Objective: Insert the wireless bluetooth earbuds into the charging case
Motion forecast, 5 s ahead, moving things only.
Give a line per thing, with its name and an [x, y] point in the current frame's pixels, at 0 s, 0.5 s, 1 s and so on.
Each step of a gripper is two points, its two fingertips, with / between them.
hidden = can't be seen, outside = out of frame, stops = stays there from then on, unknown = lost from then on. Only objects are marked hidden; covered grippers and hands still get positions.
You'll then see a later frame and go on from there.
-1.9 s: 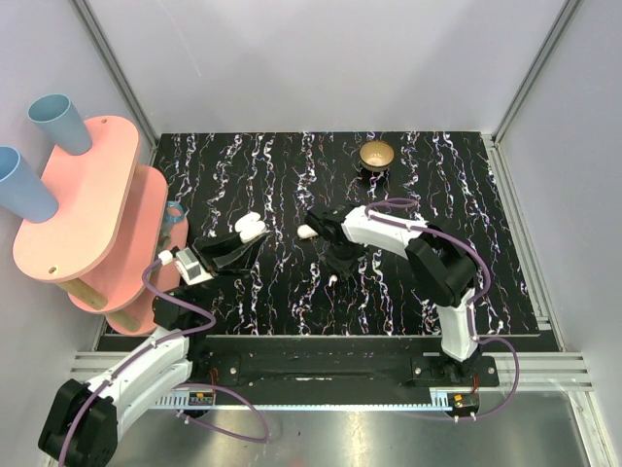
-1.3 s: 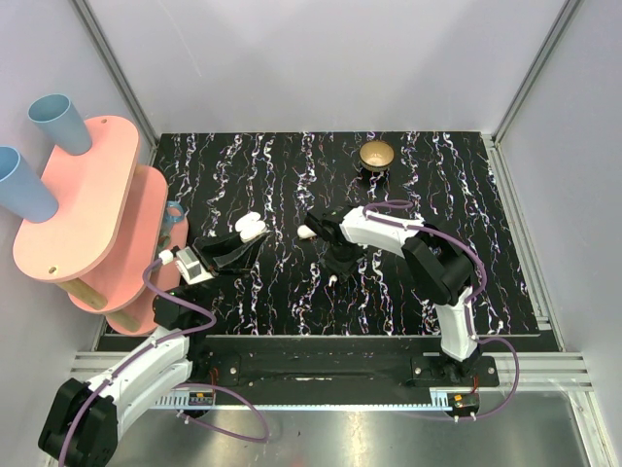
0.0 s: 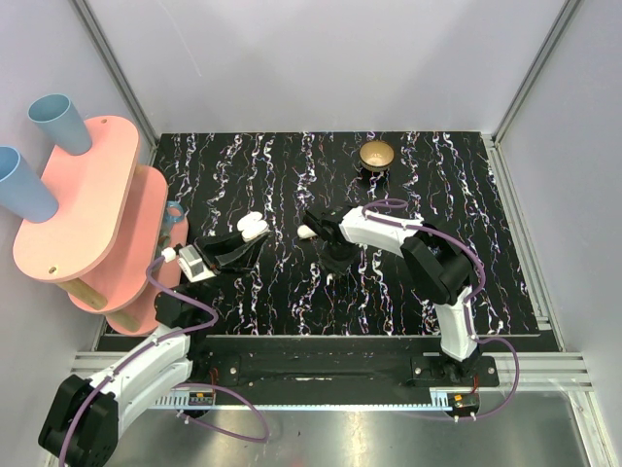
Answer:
white charging case: [253, 227] [254, 226] [255, 226] [255, 226] [256, 226] [257, 226] [262, 224] [271, 224] [281, 228] [286, 230] [286, 230]
robot's left gripper: [260, 223]/[267, 230] [261, 223]/[267, 230] [262, 223]/[268, 230] [262, 223]/[268, 230] [262, 223]/[269, 230] [264, 223]/[270, 230] [268, 223]/[274, 230] [276, 223]/[282, 230] [290, 229]/[295, 236] [294, 230]/[299, 238] [295, 231]/[300, 238]
robot's right gripper: [331, 274]/[336, 278] [330, 274]/[338, 278] [330, 275]/[337, 278] [331, 275]/[336, 278] [330, 276]/[334, 278] [331, 265]/[336, 266] [345, 223]/[350, 224] [341, 199]/[346, 199] [306, 210]/[310, 209] [289, 220]/[294, 218] [284, 224]/[289, 222]

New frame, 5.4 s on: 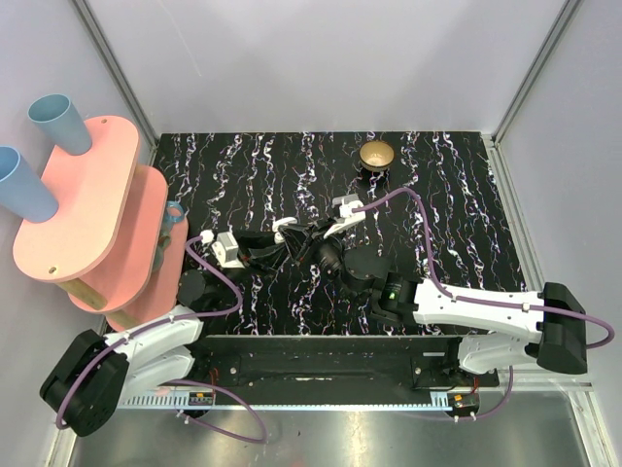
white charging case: [286, 230] [286, 230] [285, 231] [285, 232] [284, 231] [284, 230] [285, 231] [297, 238] [311, 245] stops
robot's left gripper: [293, 229]/[298, 237] [294, 230]/[299, 238] [292, 229]/[297, 237] [291, 230]/[297, 238] [291, 230]/[297, 237] [289, 228]/[295, 235] [291, 230]/[296, 237] [307, 241]/[310, 252] [321, 246]/[321, 257] stops
robot's right gripper: [282, 226]/[287, 224] [282, 226]/[287, 225] [281, 229]/[285, 228] [281, 231]/[286, 230] [279, 233]/[290, 230] [273, 230]/[292, 223] [304, 204]/[337, 199] [332, 205]/[364, 205] [329, 212]/[359, 209] [313, 217]/[341, 212] [306, 216]/[334, 211]

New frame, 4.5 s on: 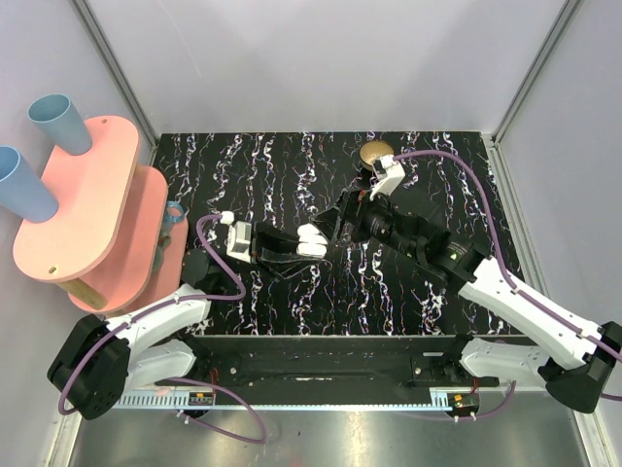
white charging case: [312, 245] [313, 249] [313, 236] [314, 222] [310, 212] [309, 219] [312, 235] [312, 251] [316, 248] hidden hidden
robot's left gripper: [321, 246]/[321, 257] [323, 246]/[323, 257] [321, 237]/[323, 247] [321, 222]/[324, 228] [317, 215]/[320, 216] [315, 222]/[319, 220] [320, 241]/[324, 239] [318, 256]/[322, 252] [323, 253]/[327, 249] [326, 244]/[333, 236] [320, 228]/[330, 222]
robot's right gripper: [312, 217]/[340, 212] [306, 216]/[334, 211] [321, 209]/[352, 208] [366, 200]/[398, 207] [371, 204]/[403, 211] [373, 205]/[405, 212] [372, 205]/[404, 212] [371, 206]/[403, 214] stops

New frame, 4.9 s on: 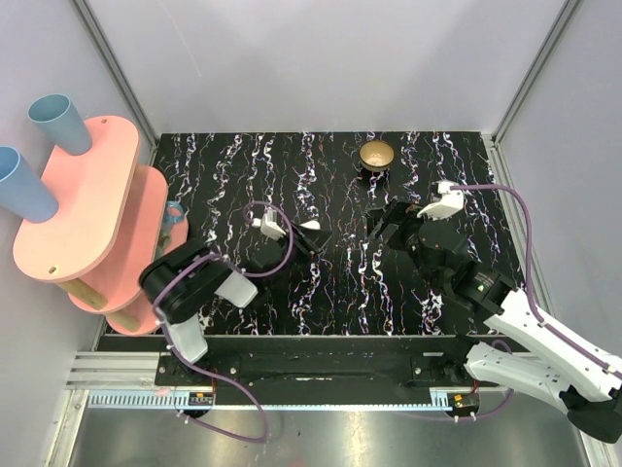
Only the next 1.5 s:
robot's left gripper: [324, 238]/[332, 231] [311, 220]/[328, 217] [317, 235]/[335, 232] [317, 236]/[339, 237]

